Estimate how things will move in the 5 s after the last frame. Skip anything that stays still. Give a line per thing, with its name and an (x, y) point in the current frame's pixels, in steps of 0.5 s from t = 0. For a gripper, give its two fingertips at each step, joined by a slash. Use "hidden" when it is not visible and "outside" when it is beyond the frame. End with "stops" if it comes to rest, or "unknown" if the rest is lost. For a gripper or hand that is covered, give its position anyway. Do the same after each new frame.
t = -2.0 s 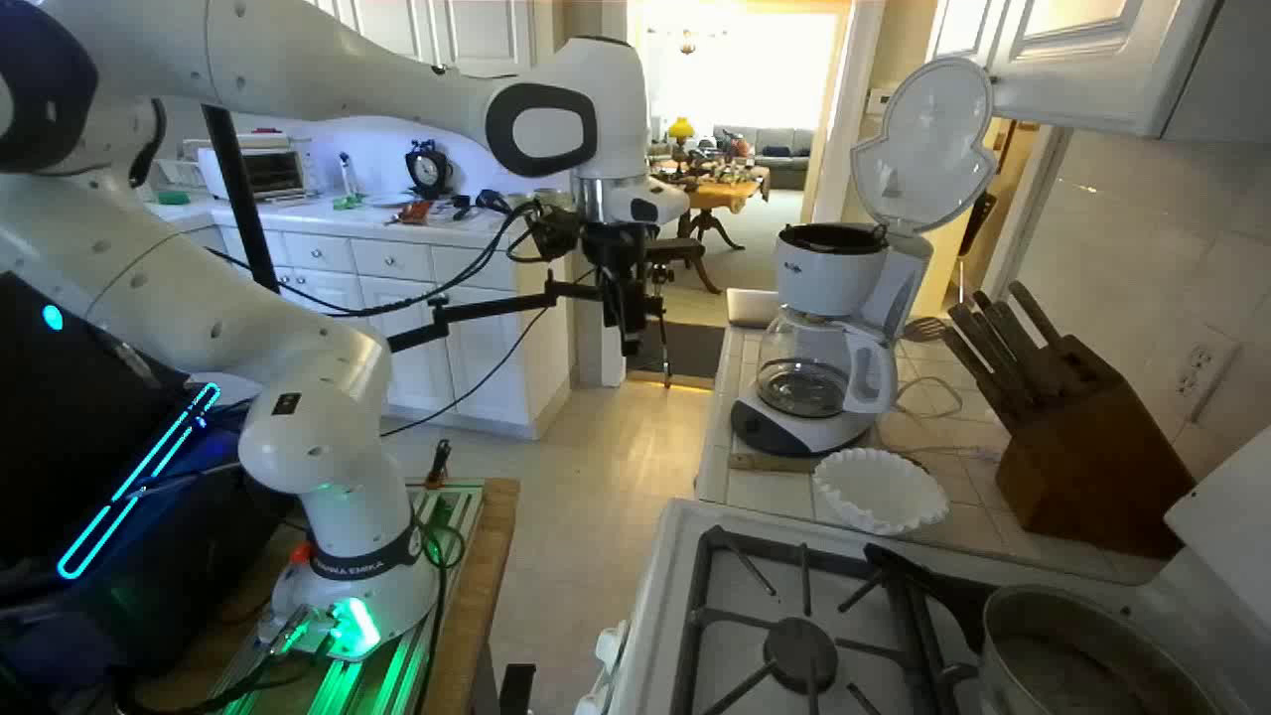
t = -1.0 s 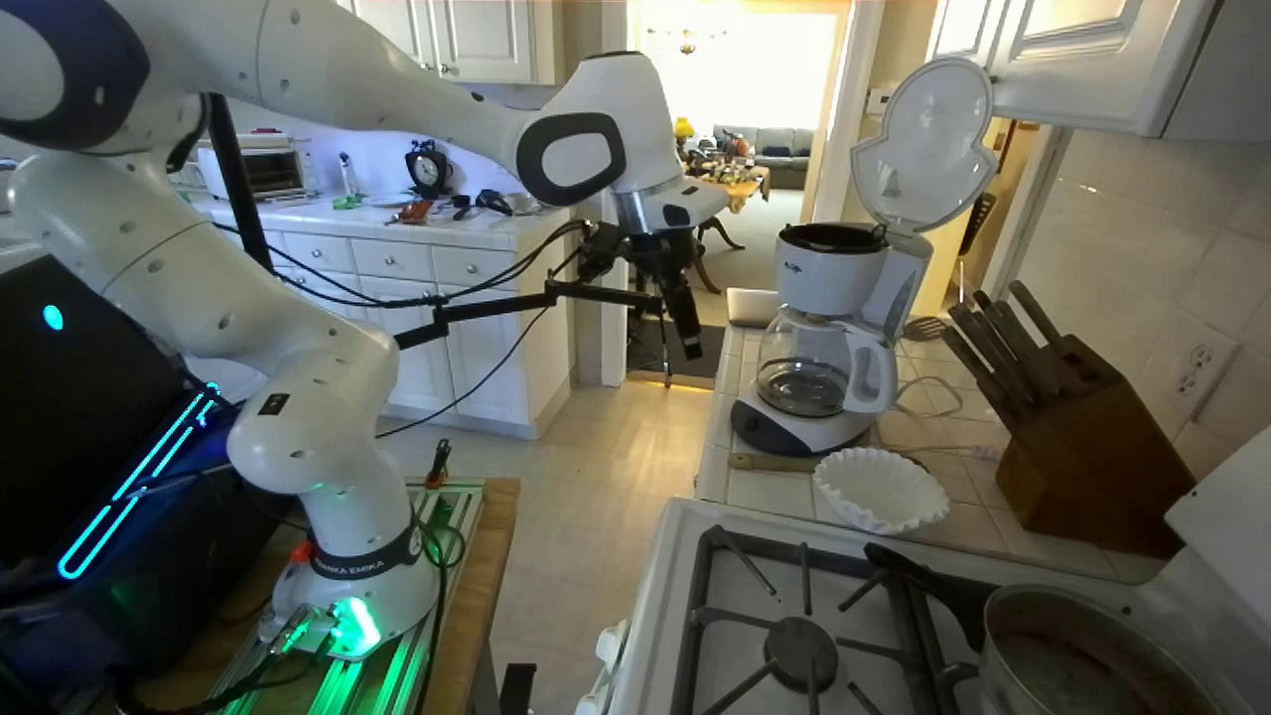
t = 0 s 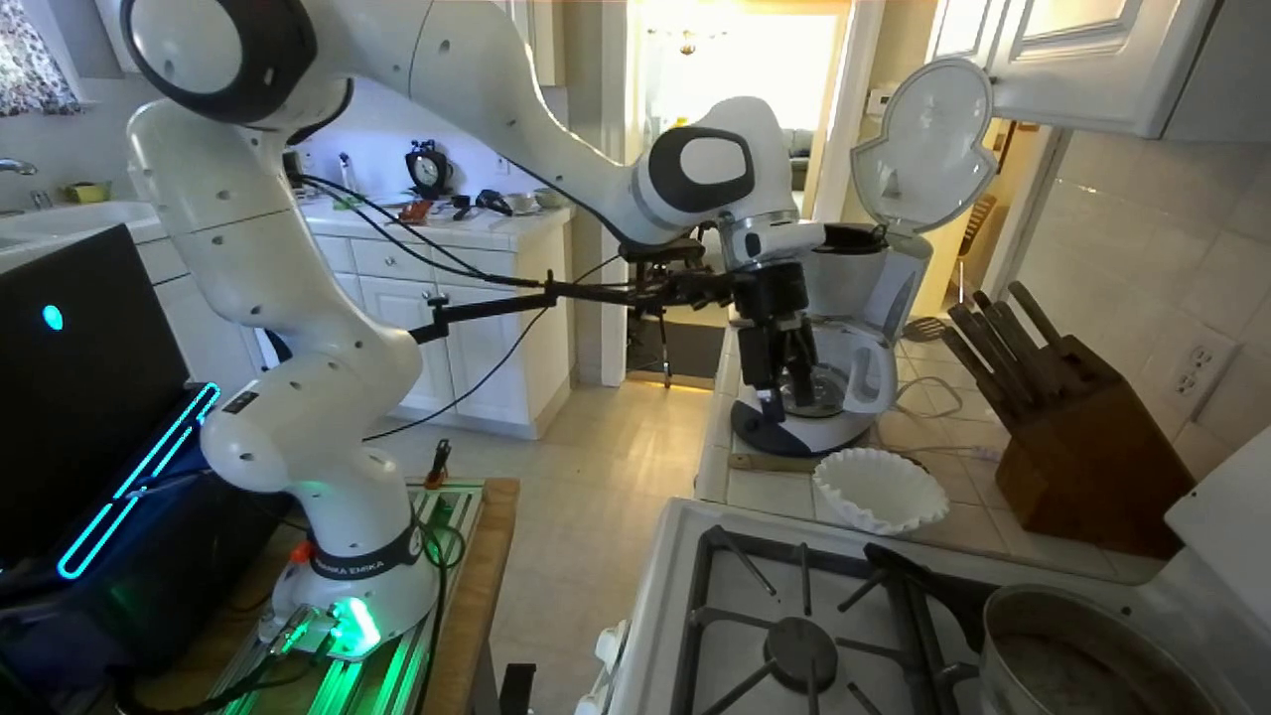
gripper: (779, 421)/(807, 406) (778, 433)/(821, 425) (787, 435)/(835, 424) (800, 448)/(848, 435) (799, 470)/(852, 457) (819, 462)/(873, 443) (849, 472)/(903, 446) (849, 485)/(904, 459) (843, 493)/(899, 468) (835, 498)/(891, 474) (835, 498)/(891, 474)

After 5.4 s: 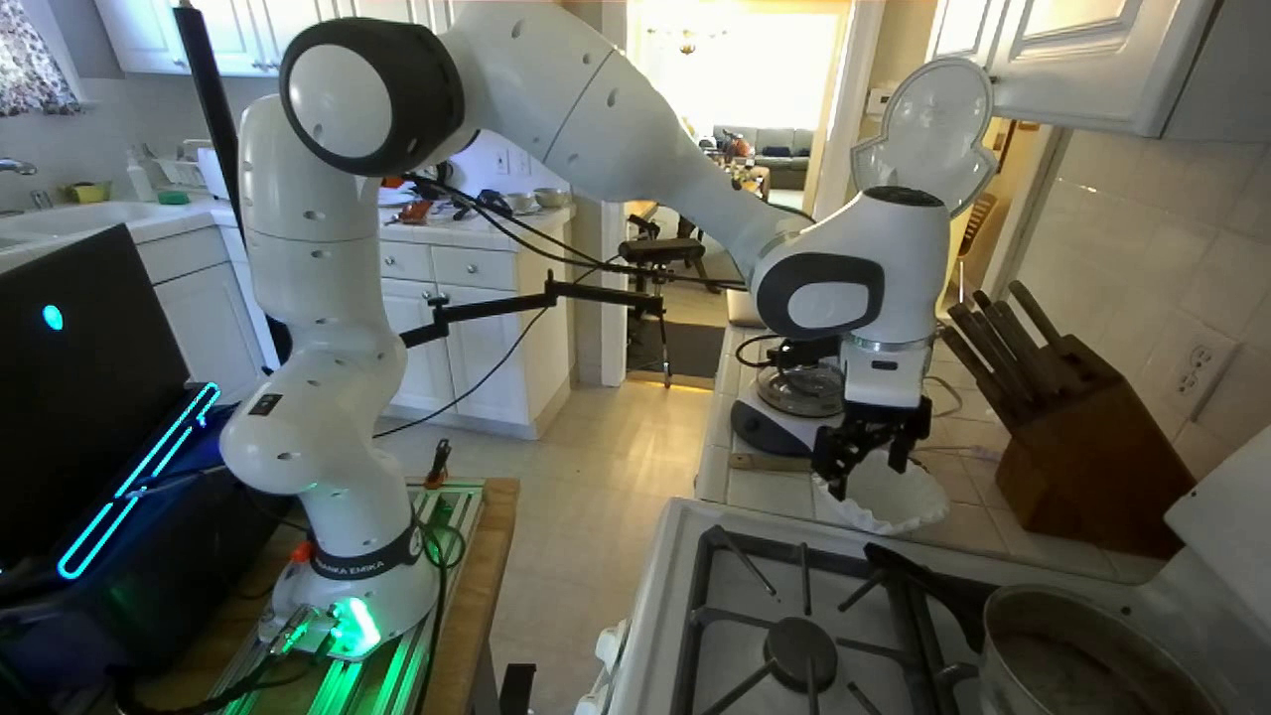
white paper coffee filter: (880, 491) (881, 491) (888, 491) (891, 491) (894, 491) (905, 488) (919, 483) (929, 484) (934, 486) (941, 487) (952, 492)
gripper: (839, 497)/(895, 472) (847, 494)/(902, 467) (848, 499)/(902, 472) (847, 502)/(901, 475) (848, 502)/(901, 476) (851, 507)/(897, 484) (863, 509)/(883, 499) (870, 509)/(875, 506) (870, 510)/(873, 509) (875, 503)/(877, 502) (893, 488)/(895, 487)

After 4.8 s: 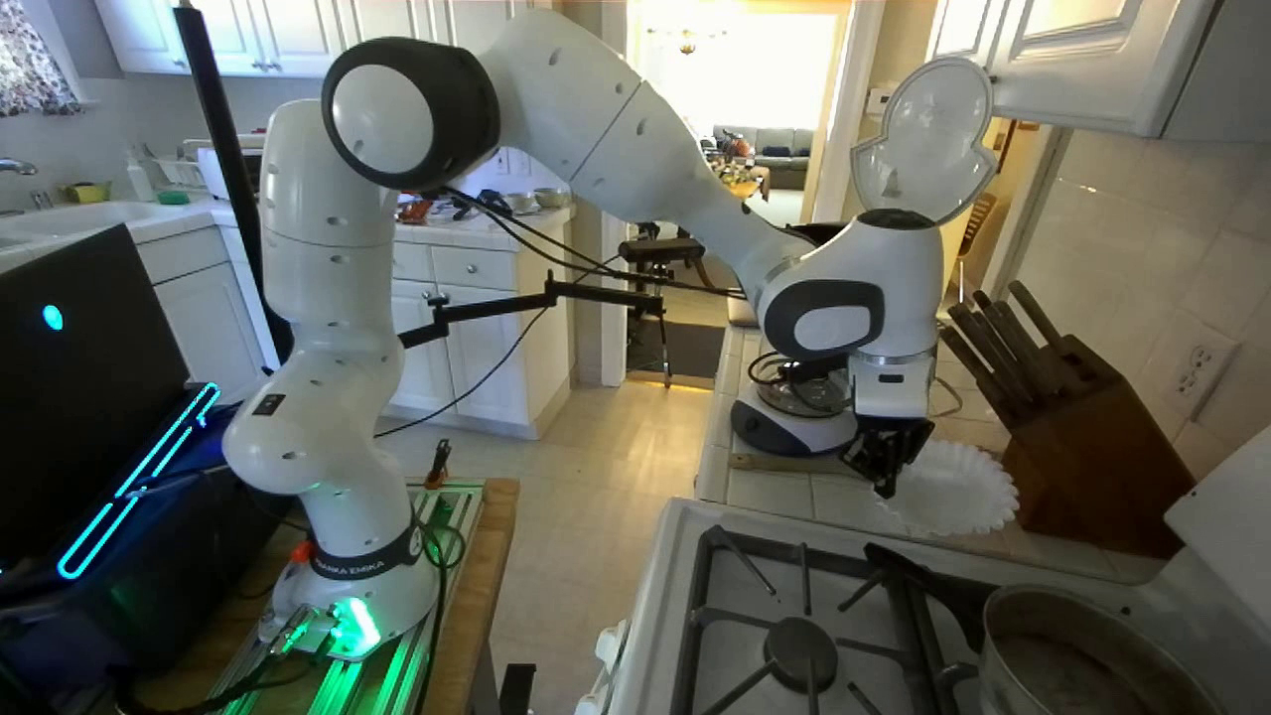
gripper: (883, 495)/(885, 495) (902, 487)/(904, 486) (888, 488)/(904, 483) (857, 467)/(905, 452) (855, 466)/(911, 444) (873, 475)/(931, 452) (875, 486)/(937, 466) (891, 476)/(952, 451) (891, 479)/(952, 454) (878, 501)/(938, 480) (861, 518)/(921, 502)

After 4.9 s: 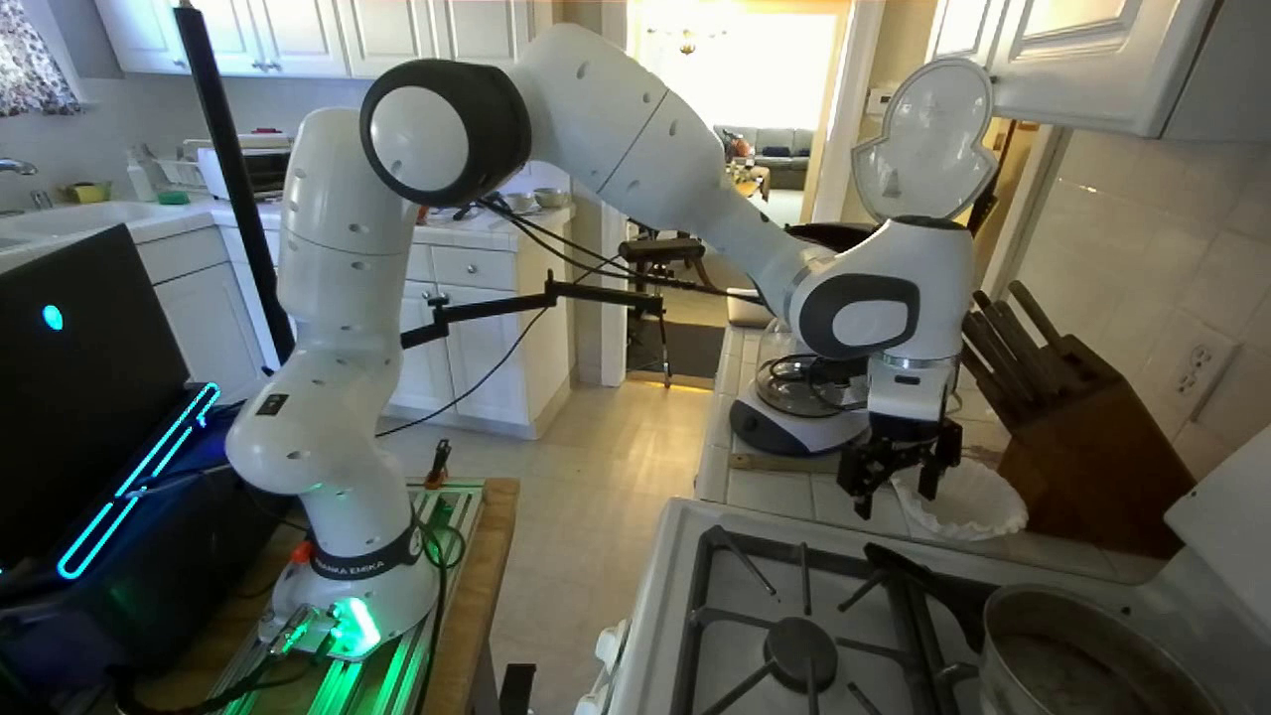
white paper coffee filter: (957, 498) (938, 498) (918, 497) (920, 502) (926, 508) (922, 511) (901, 507) (878, 503) (853, 497) stops
gripper: (865, 516)/(924, 498) (827, 527)/(886, 521) (811, 525)/(869, 522) (829, 510)/(888, 501) (856, 520)/(916, 506) (844, 537)/(903, 526) (810, 530)/(866, 528) (784, 522)/(837, 524) (772, 511)/(817, 511) (776, 498)/(821, 494) (822, 484)/(873, 471)

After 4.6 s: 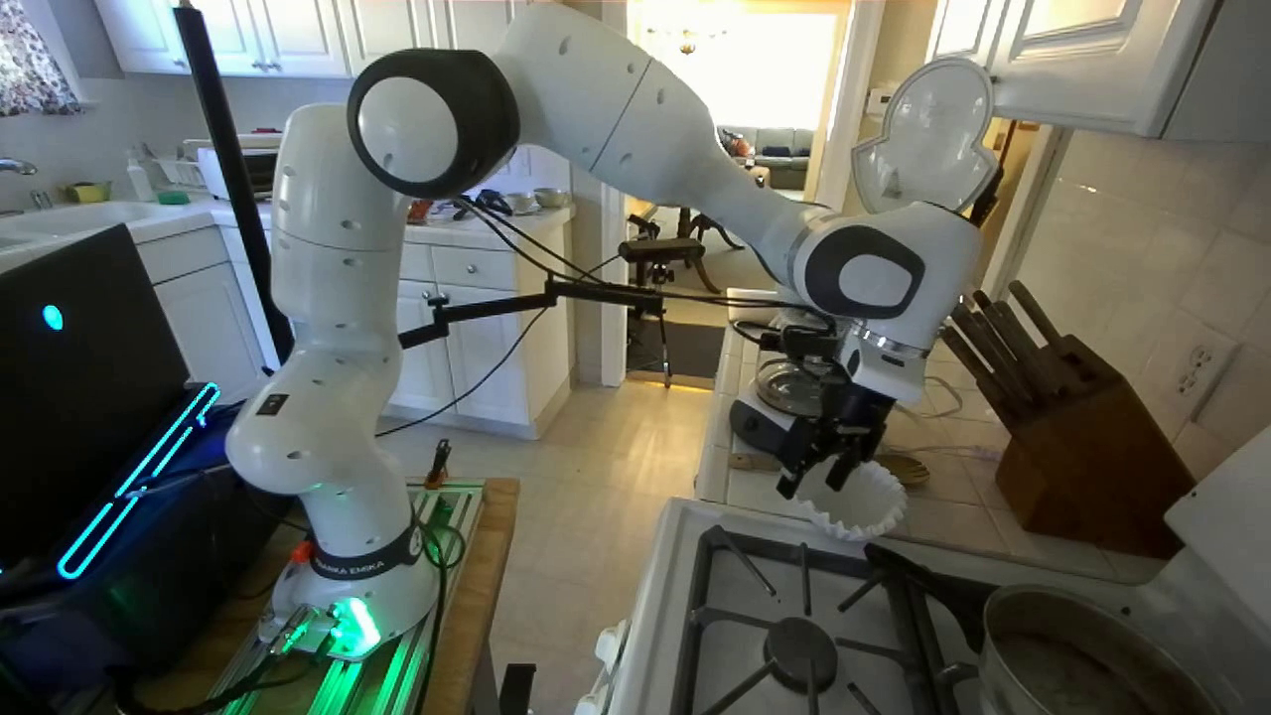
gripper: (786, 496)/(831, 490) (829, 485)/(881, 470) (839, 490)/(892, 471) (837, 499)/(888, 478) (824, 513)/(878, 486) (798, 494)/(852, 464) (806, 490)/(856, 454) (799, 500)/(848, 464) (796, 500)/(845, 465) (802, 499)/(849, 462) (808, 504)/(854, 464)

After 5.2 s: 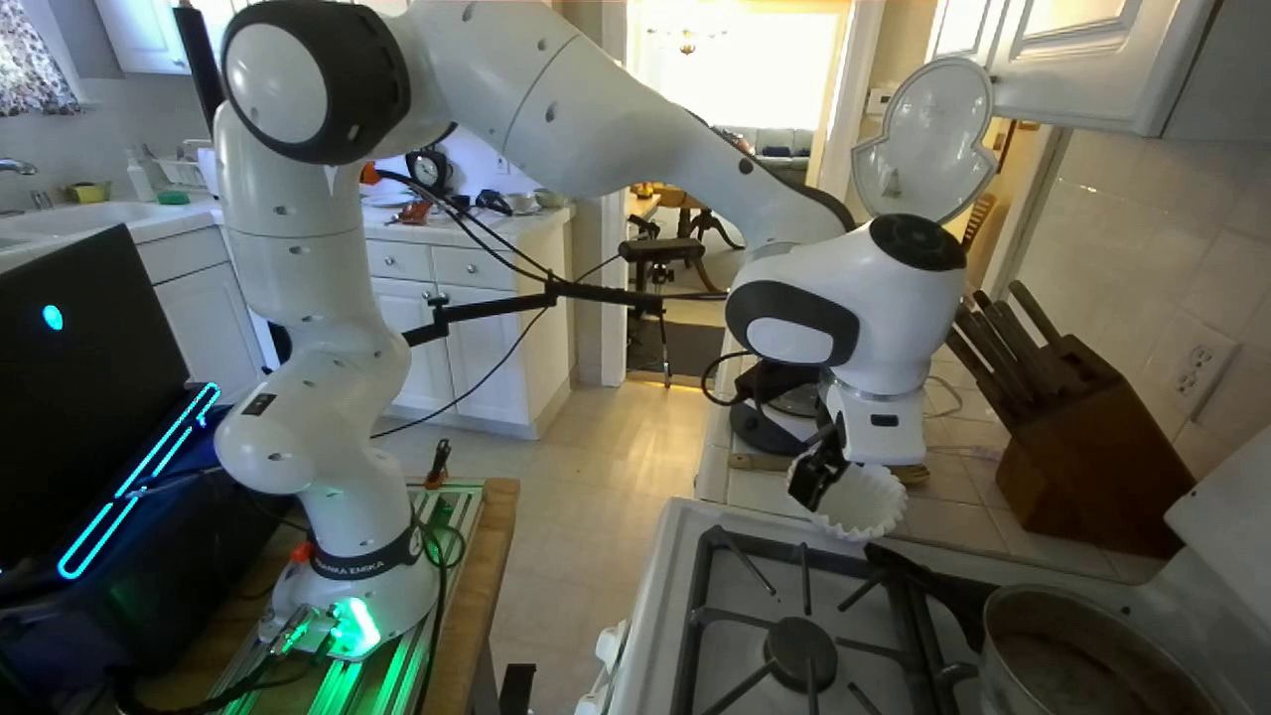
white paper coffee filter: (846, 495) (848, 495) (848, 495) (848, 495) (852, 492) (858, 489) (864, 486) (868, 484) stops
gripper: (808, 507)/(853, 466) (811, 508)/(854, 466) (814, 507)/(857, 464) (814, 510)/(858, 467) (813, 512)/(856, 469) (815, 512)/(850, 478) (817, 509)/(846, 481) (822, 505)/(840, 487) (828, 499)/(834, 493) (830, 498)/(832, 495) (836, 486)/(837, 484)

